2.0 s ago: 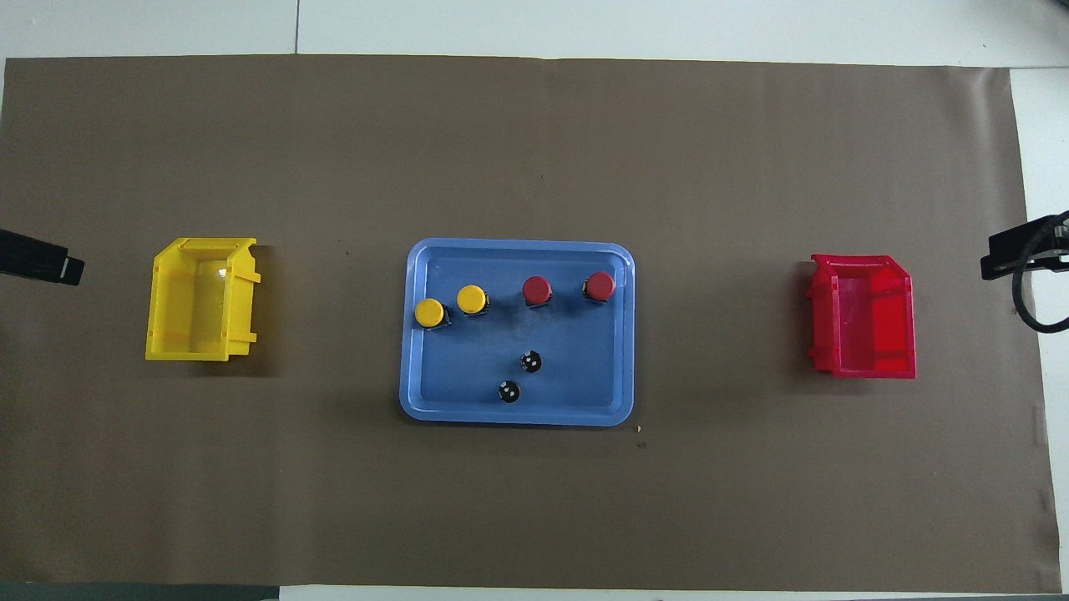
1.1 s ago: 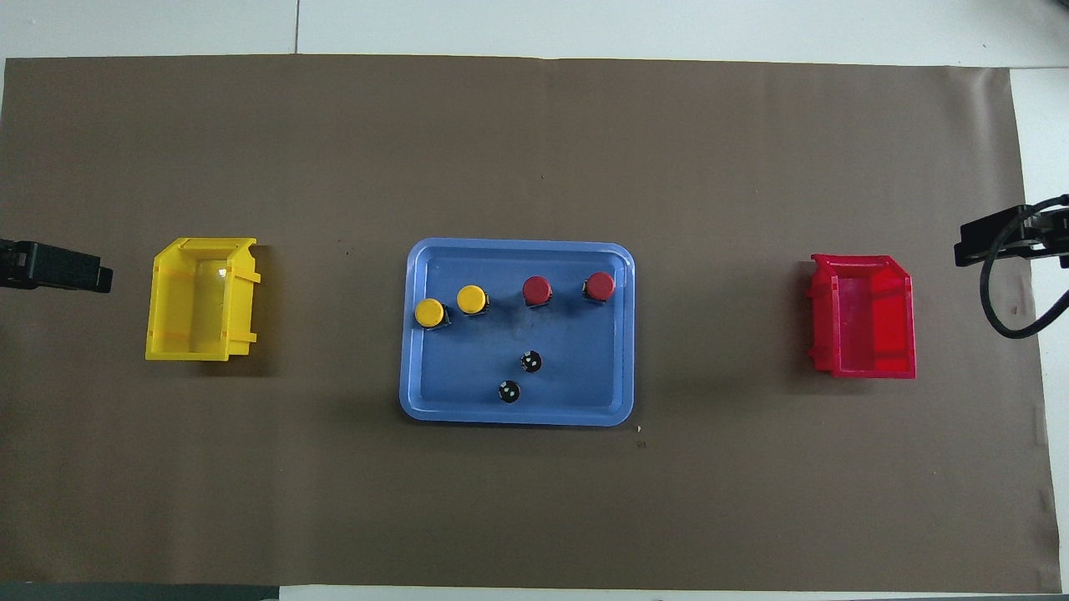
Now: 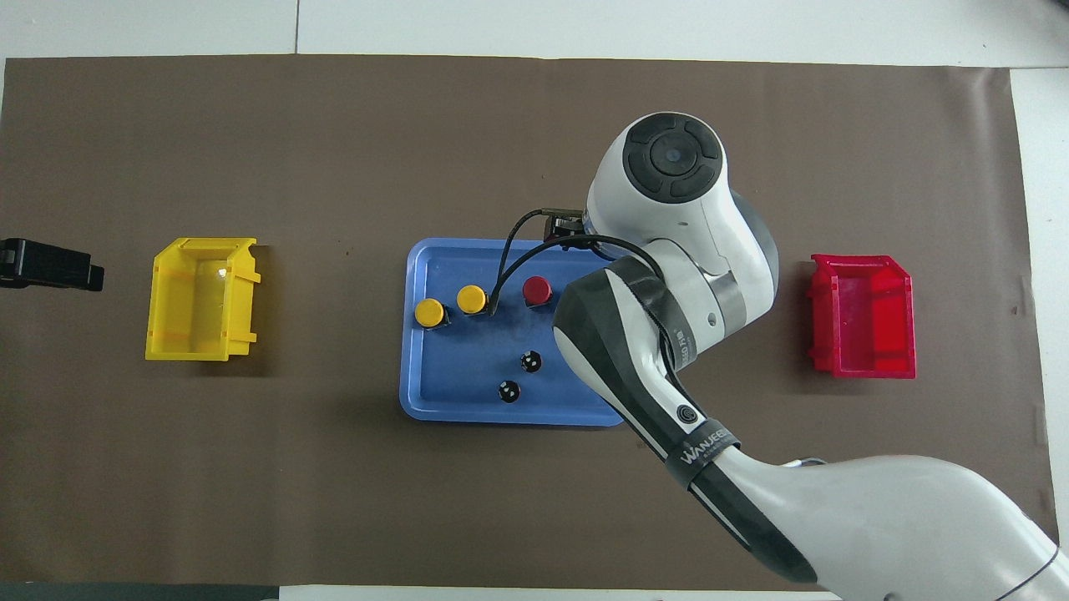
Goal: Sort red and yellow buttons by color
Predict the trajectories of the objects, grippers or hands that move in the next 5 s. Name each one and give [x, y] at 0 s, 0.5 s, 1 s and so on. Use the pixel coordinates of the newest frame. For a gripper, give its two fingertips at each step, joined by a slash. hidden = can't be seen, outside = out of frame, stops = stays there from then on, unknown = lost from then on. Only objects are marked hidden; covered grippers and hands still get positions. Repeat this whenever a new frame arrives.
red button: hidden [598, 287] [625, 277] [667, 261] [709, 246] [849, 277] [864, 302] [866, 320] [864, 339] [864, 350] [864, 352]
robot's left gripper: [91, 277]/outside [91, 277]/outside [91, 277]/outside [91, 277]/outside [123, 272]/[28, 277] [412, 295]/[344, 299] [439, 306]/[386, 309] [453, 308]/[402, 311] [449, 309]/[404, 312] [447, 306]/[408, 309] [442, 309]/[415, 311]
robot's right gripper: [635, 251]/[569, 242] [633, 278]/[582, 271] [624, 283]/[577, 279] [615, 283]/[584, 280] [679, 239]/[648, 238] [877, 266]/[845, 270] [892, 289]/[863, 296] [890, 303]/[861, 311] [877, 325]/[850, 332] [883, 338]/[856, 345] [896, 331]/[856, 342]

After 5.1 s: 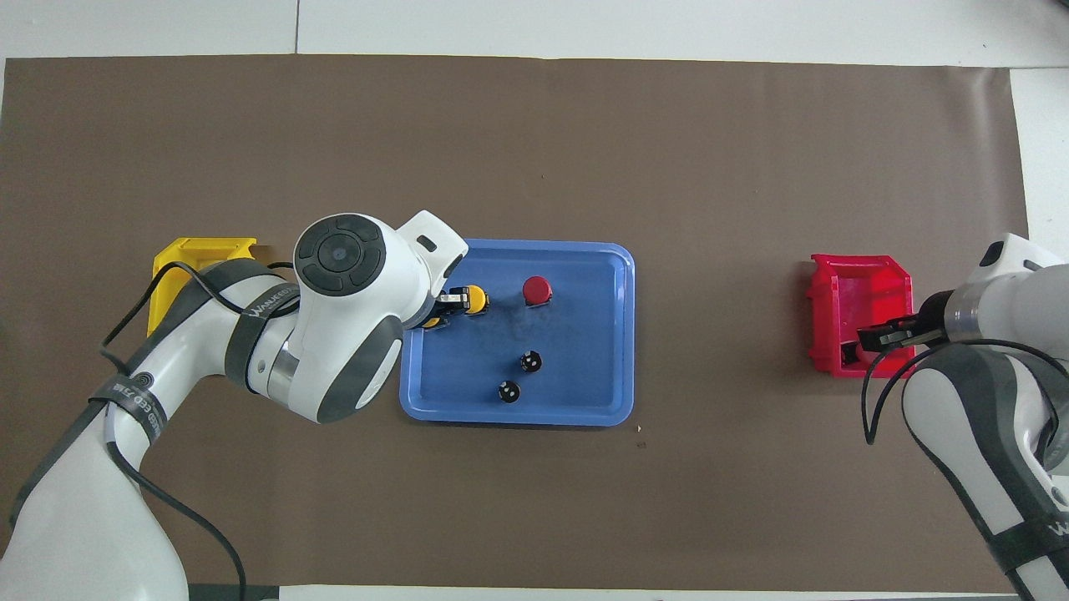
red button: [536, 290] [536, 290] [536, 290] hidden hidden hidden hidden [873, 255] [874, 283] [866, 299] [864, 304]
yellow button: [431, 312] [314, 288] [201, 291] [199, 305] [197, 316] [197, 317] [197, 317] hidden hidden hidden [197, 317]
robot's left gripper: [439, 309]/[413, 311] [313, 278]/[282, 277] [161, 275]/[132, 271] [185, 300]/[157, 296] [202, 315]/[175, 311] [198, 316]/[169, 313] [204, 314]/[159, 309] [212, 271]/[142, 268] [444, 297]/[378, 303] [483, 290]/[423, 299] [493, 295]/[441, 303]
robot's right gripper: [906, 322]/[864, 334] [801, 240]/[743, 244] [563, 239]/[503, 233] [548, 263]/[498, 260] [554, 281]/[510, 279] [549, 283]/[522, 282] [728, 215]/[696, 217] [927, 245]/[899, 251] [905, 272]/[878, 277] [884, 288]/[858, 293] [877, 294]/[850, 299]

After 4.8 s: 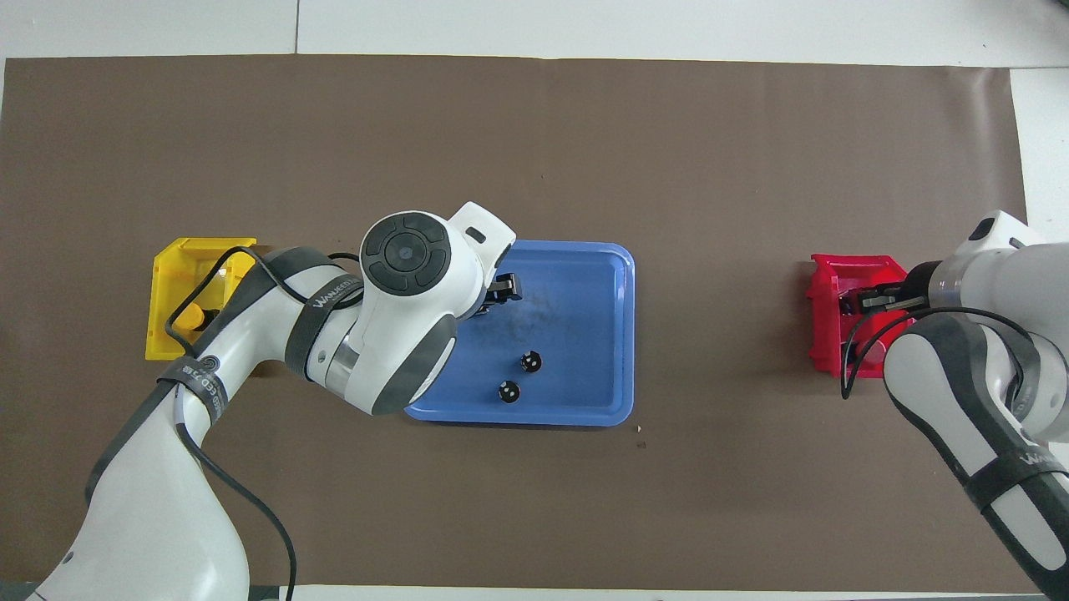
yellow button: [473, 300] [473, 300] [457, 290] [345, 253] [169, 213] [155, 232] [179, 258] [193, 262] stops
robot's left gripper: [497, 294]/[437, 303] [492, 294]/[442, 302] [482, 293]/[455, 299] [355, 238]/[325, 242] [169, 209]/[136, 204] [161, 228]/[131, 222] [179, 257]/[151, 251] [199, 261]/[171, 257] [208, 262]/[171, 257] [197, 255]/[155, 250] [146, 228]/[64, 217]
robot's right gripper: [879, 292]/[853, 297] [895, 286]/[852, 294] [1005, 257]/[930, 269] outside/[1019, 287] stops

